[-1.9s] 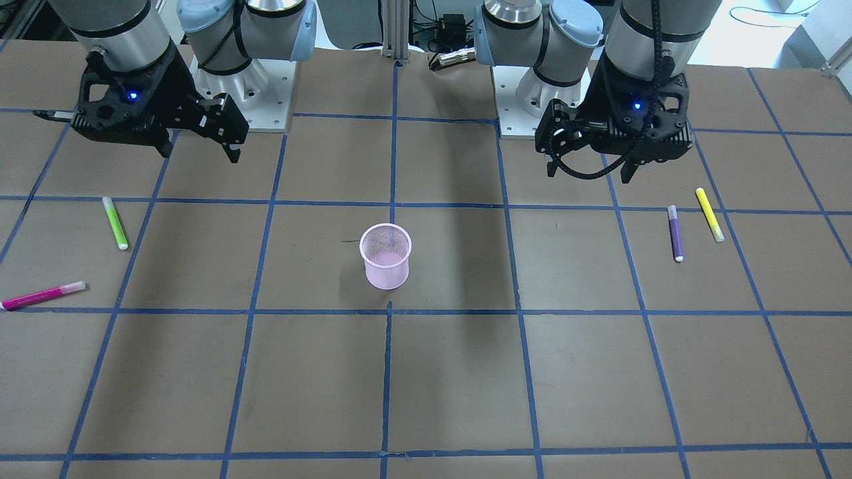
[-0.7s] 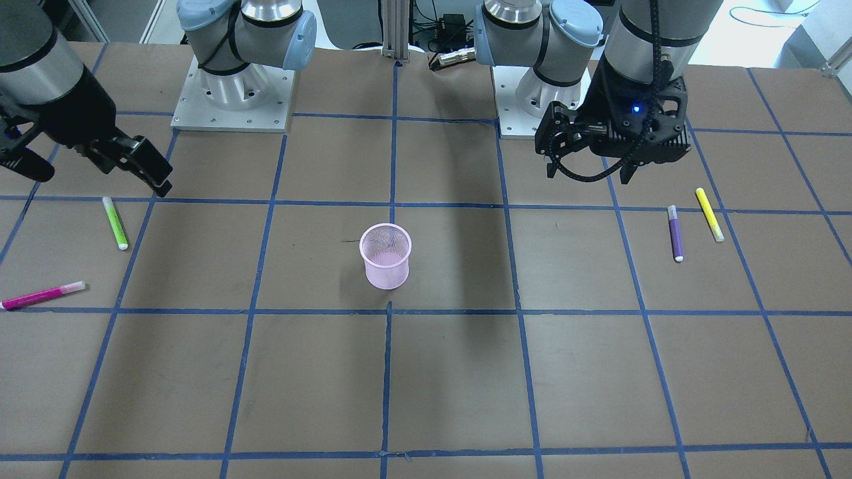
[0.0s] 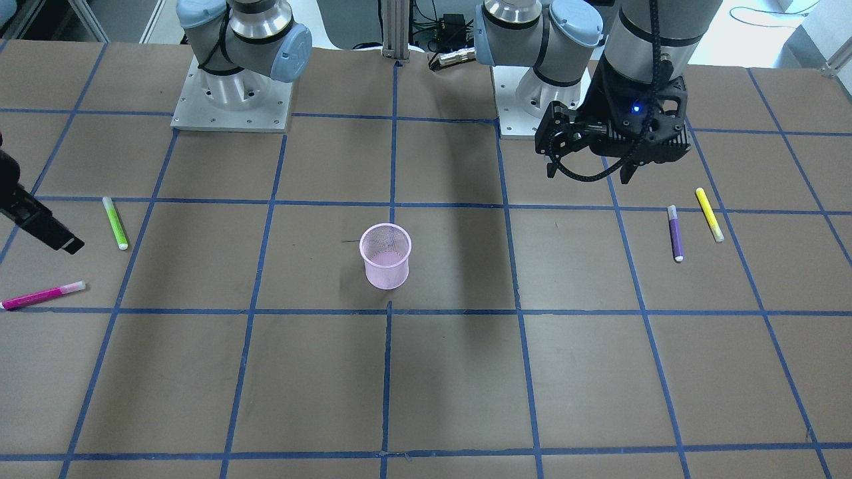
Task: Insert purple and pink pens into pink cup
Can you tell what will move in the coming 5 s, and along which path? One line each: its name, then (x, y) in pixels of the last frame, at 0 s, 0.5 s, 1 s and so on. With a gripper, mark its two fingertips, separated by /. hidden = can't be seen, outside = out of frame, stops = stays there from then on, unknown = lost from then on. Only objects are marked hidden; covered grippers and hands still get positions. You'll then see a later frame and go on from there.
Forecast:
pink pen: (43, 295) (43, 295) (43, 295) (43, 295) (43, 295) (39, 298) (33, 302) (27, 306) (112, 291) (223, 271) (333, 250)
robot's left gripper: (618, 180)/(551, 175) (655, 193)/(593, 186) (723, 232)/(671, 220) (722, 245)/(674, 236) (714, 248)/(670, 240) (708, 253)/(665, 246) (699, 253)/(665, 247) (692, 255)/(664, 249) (685, 255)/(672, 252) (691, 256)/(682, 255) (697, 261)/(688, 259)
robot's right gripper: (44, 259)/(17, 224) (5, 276)/outside outside (6, 309)/outside (13, 310)/(6, 281) (21, 311)/(17, 294) (9, 310)/(7, 303) (5, 333)/(3, 325) (146, 328)/(141, 320) (294, 290)/(288, 282) (350, 259)/(343, 253)

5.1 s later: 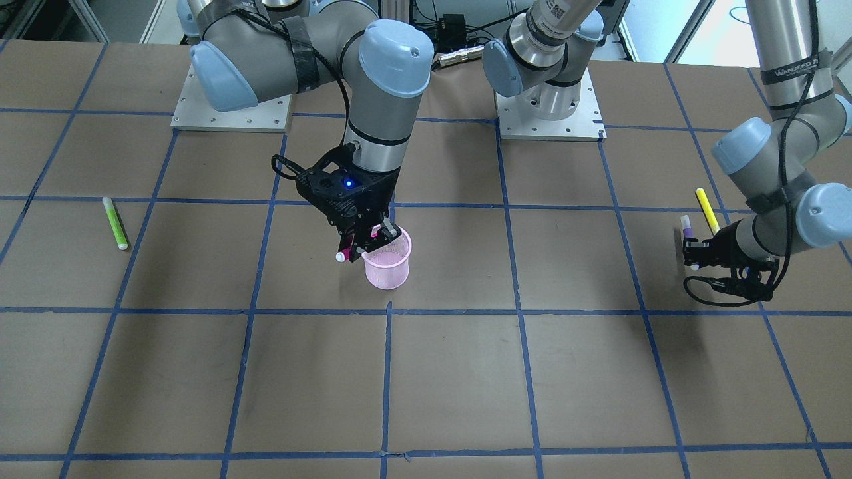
pink pen: (361, 245) (362, 250) (363, 254) (367, 255) (373, 252) stops
purple pen: (688, 242) (679, 244) (669, 245) (645, 251) (608, 261) (570, 271) (487, 259) (425, 247) (401, 239) (397, 242) (396, 248)
robot's left gripper: (695, 262)/(686, 261) (692, 266)/(683, 264) (673, 266)/(665, 263) (670, 267)/(662, 264) (656, 272)/(647, 268) (576, 287)/(566, 282) (472, 278)/(461, 275) (425, 262)/(413, 261) (395, 252)/(384, 250) (400, 254)/(389, 253) (401, 263)/(391, 262)
robot's right gripper: (351, 258)/(343, 251) (350, 263)/(341, 257) (351, 268)/(342, 263) (364, 267)/(337, 251) (335, 275)/(288, 248) (206, 268)/(167, 233) (177, 200)/(125, 168) (187, 182)/(125, 161) (208, 172)/(143, 163) (229, 170)/(165, 166) (233, 170)/(169, 167)

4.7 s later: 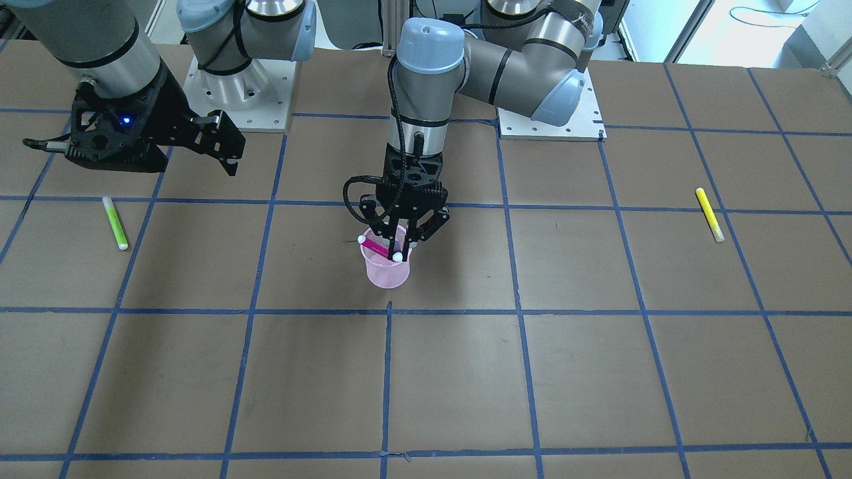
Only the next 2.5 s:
robot's left gripper: (401, 259)/(391, 258) (403, 264)/(391, 263) (418, 266)/(384, 263) (467, 262)/(418, 257) (584, 211)/(517, 202) (606, 188)/(541, 182)

